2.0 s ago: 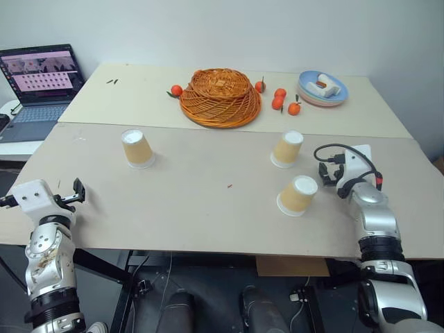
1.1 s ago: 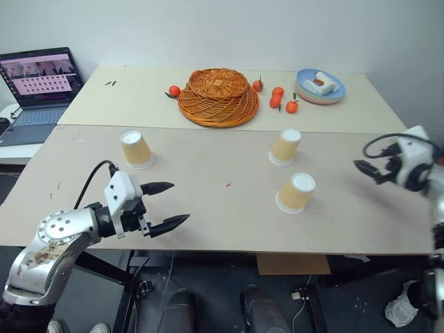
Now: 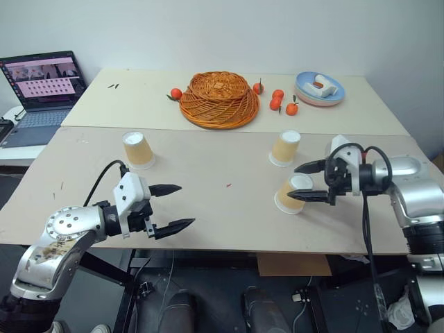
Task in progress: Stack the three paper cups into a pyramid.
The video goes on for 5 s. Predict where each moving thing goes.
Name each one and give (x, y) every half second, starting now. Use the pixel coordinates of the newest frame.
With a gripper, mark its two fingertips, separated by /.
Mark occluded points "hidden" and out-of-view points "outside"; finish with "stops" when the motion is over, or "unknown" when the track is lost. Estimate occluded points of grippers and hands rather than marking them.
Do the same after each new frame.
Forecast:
tan paper cup: (295, 194) (284, 190) (198, 181) (204, 177) (210, 173) stops
tan paper cup: (284, 148) (284, 148) hidden hidden (284, 148) (284, 148) (280, 145) (275, 140) (268, 137) (266, 137) (258, 139)
left gripper: (182, 187)/(196, 219) (181, 186)/(195, 217) (187, 185)/(200, 216) (177, 185)/(193, 214) (168, 184)/(185, 212) (166, 184)/(184, 212) (169, 178)/(187, 205) (167, 176)/(186, 203) stops
right gripper: (287, 194)/(293, 171) (278, 184)/(283, 166) (188, 178)/(189, 158) (195, 177)/(198, 155) (203, 175)/(208, 151) (273, 190)/(284, 171) (287, 148)/(305, 130) (277, 137)/(298, 122) (260, 132)/(281, 119) (257, 129)/(277, 121) (251, 132)/(268, 119)

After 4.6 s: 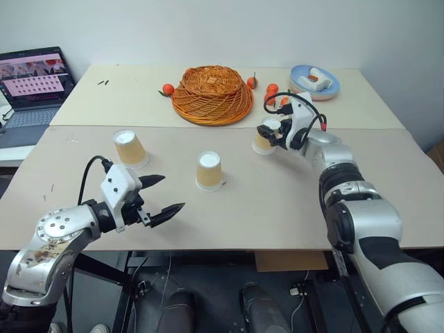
tan paper cup: (210, 171) (210, 171) (208, 171) (203, 168) (201, 167) (198, 167) (196, 166) (199, 166) stops
tan paper cup: (266, 137) (256, 140) (244, 146) (232, 165) (229, 171) (226, 170) (224, 169) (227, 169) stops
tan paper cup: (132, 149) (132, 149) (132, 149) (132, 149) (132, 149) (132, 149) (132, 149) (137, 148) (140, 147) (143, 146) (144, 146)
left gripper: (166, 176)/(185, 203) (166, 175)/(186, 202) (167, 175)/(187, 201) (167, 174)/(187, 201) (143, 178)/(171, 198) (105, 184)/(145, 193) (67, 191)/(119, 189) (79, 173)/(128, 172) (99, 153)/(142, 155) (118, 133)/(156, 137) (121, 134)/(155, 138)
right gripper: (257, 128)/(276, 121) (250, 133)/(266, 119) (242, 141)/(254, 122) (228, 161)/(237, 142) (230, 159)/(240, 140) (237, 144)/(250, 124) (243, 129)/(261, 108) (242, 146)/(258, 126) (243, 157)/(258, 136) (243, 169)/(257, 146) (243, 174)/(257, 152)

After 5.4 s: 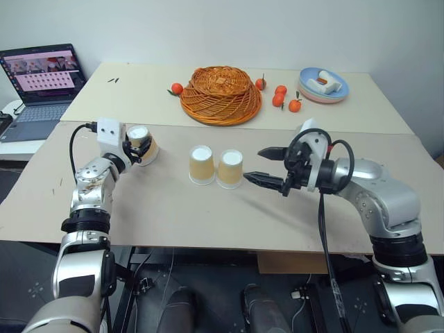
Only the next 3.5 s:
tan paper cup: (142, 146) (203, 98) (213, 123) (215, 135) (214, 142) (214, 142) (217, 142) (220, 142)
left gripper: (126, 135)/(151, 137) (189, 74)/(208, 91) (207, 102)/(221, 120) (210, 112)/(222, 132) (214, 115)/(225, 137) (210, 87)/(225, 111) (88, 128)/(137, 133) (7, 157)/(76, 149)
right gripper: (243, 175)/(257, 153) (246, 177)/(261, 157) (250, 176)/(266, 157) (253, 173)/(271, 155) (254, 173)/(271, 155) (252, 174)/(269, 156) (282, 167)/(306, 153) (300, 166)/(329, 155)

